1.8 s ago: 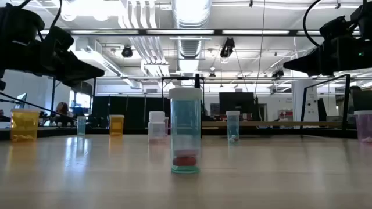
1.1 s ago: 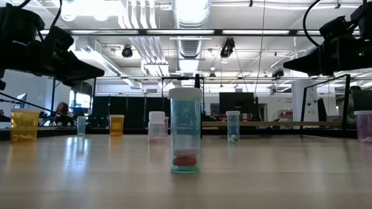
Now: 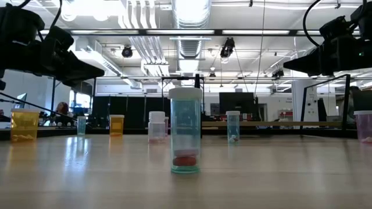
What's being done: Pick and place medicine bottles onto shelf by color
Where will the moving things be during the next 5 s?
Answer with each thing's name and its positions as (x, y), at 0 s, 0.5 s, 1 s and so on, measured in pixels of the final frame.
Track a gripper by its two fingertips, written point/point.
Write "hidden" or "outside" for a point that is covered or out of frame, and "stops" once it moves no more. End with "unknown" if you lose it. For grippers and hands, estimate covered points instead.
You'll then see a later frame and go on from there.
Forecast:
robot's left gripper: (104, 82)/(104, 82) (104, 82)/(104, 82) (104, 82)/(104, 82) (104, 82)/(104, 82) (104, 82)/(104, 82) (108, 49)/(107, 47) (122, 15)/(121, 13) (157, 35)/(156, 33) (156, 51)/(155, 50) (160, 90)/(159, 82) (162, 109)/(157, 106)

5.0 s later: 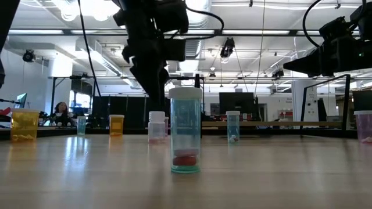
clear bottle with white cap: (156, 127) (162, 118) (167, 110) (212, 53) (225, 73) (228, 91) (224, 100) (224, 106) (224, 109) (227, 110) (227, 110)
robot's left gripper: (162, 109)/(157, 106) (160, 118)/(157, 117) (174, 94)/(173, 92) (216, 33)/(218, 29) (225, 69)/(227, 67) (225, 83)/(227, 82) (222, 91)/(223, 91) (222, 97)/(223, 97) (223, 99)/(224, 99) (224, 97)/(226, 98) (223, 76)/(225, 77)

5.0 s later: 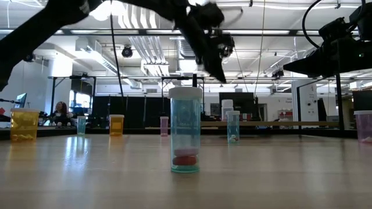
small teal pill bottle: (233, 127) (233, 127) (233, 127) (233, 127) (233, 127) (233, 127) (233, 127) (233, 127) (232, 122) (230, 115) (233, 106)
robot's left gripper: (223, 76)/(225, 77) (214, 9)/(214, 8) (156, 12)/(155, 12) (134, 23)/(134, 22) (128, 35)/(127, 34) (126, 38)/(126, 37) (125, 43)/(124, 43) stops
robot's right gripper: (284, 79)/(284, 79) (284, 80)/(284, 80) (284, 80)/(284, 80) (284, 77)/(283, 77) (280, 43)/(280, 43) (276, 69)/(269, 77) (243, 93)/(238, 98) (225, 108)/(225, 109) (227, 122)/(227, 123) (224, 111)/(224, 112) (238, 82)/(241, 83)

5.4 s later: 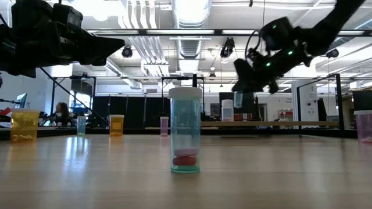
small teal pill bottle: (238, 98) (215, 109) (217, 110) (219, 112) stops
robot's left gripper: (125, 43)/(124, 43) (125, 44)/(124, 44) (125, 44)/(124, 44) (125, 44)/(124, 44) (125, 44)/(124, 44) (128, 48)/(127, 47) (133, 55)/(132, 55) (132, 57)/(132, 57) (132, 57)/(131, 57) (131, 59)/(131, 59) (133, 56)/(132, 56)
robot's right gripper: (232, 90)/(236, 91) (211, 102)/(215, 103) (215, 107)/(220, 107) (215, 108)/(222, 109) (215, 95)/(225, 97) (240, 57)/(241, 58) (298, 35)/(298, 35) outside outside outside outside

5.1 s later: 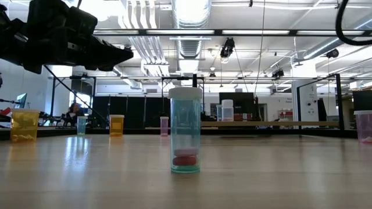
amber pill bottle: hidden hidden hidden hidden hidden hidden hidden (284, 24) (270, 47) (256, 70) (243, 91)
robot's left gripper: (133, 55)/(132, 55) (132, 57)/(132, 57) (133, 61)/(133, 61) (136, 66)/(135, 66) (136, 64)/(136, 64) (136, 64)/(136, 64) (136, 63)/(136, 63) (138, 57)/(137, 57) stops
robot's right gripper: outside outside outside outside outside outside outside/(360, 34) (280, 27)/(288, 25) (282, 45)/(284, 40) (240, 58)/(243, 58) (235, 91)/(240, 93)

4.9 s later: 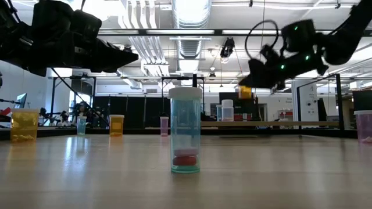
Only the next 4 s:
amber pill bottle: (245, 89) (238, 98) (231, 106) (227, 111) (227, 111) (227, 111) (225, 112) (221, 112) (221, 112)
robot's left gripper: (138, 58)/(137, 58) (138, 58)/(137, 58) (137, 59)/(137, 59) (137, 59)/(137, 59) (137, 59)/(137, 59) (137, 58)/(137, 58) (138, 57)/(137, 57) (139, 56)/(139, 56) (148, 74)/(148, 74)
robot's right gripper: (239, 85)/(244, 86) (221, 104)/(227, 105) (221, 106)/(227, 108) (221, 107)/(228, 110) (221, 99)/(230, 103) (232, 83)/(237, 84) (235, 105)/(235, 105) (231, 103)/(231, 103) (245, 64)/(245, 64)

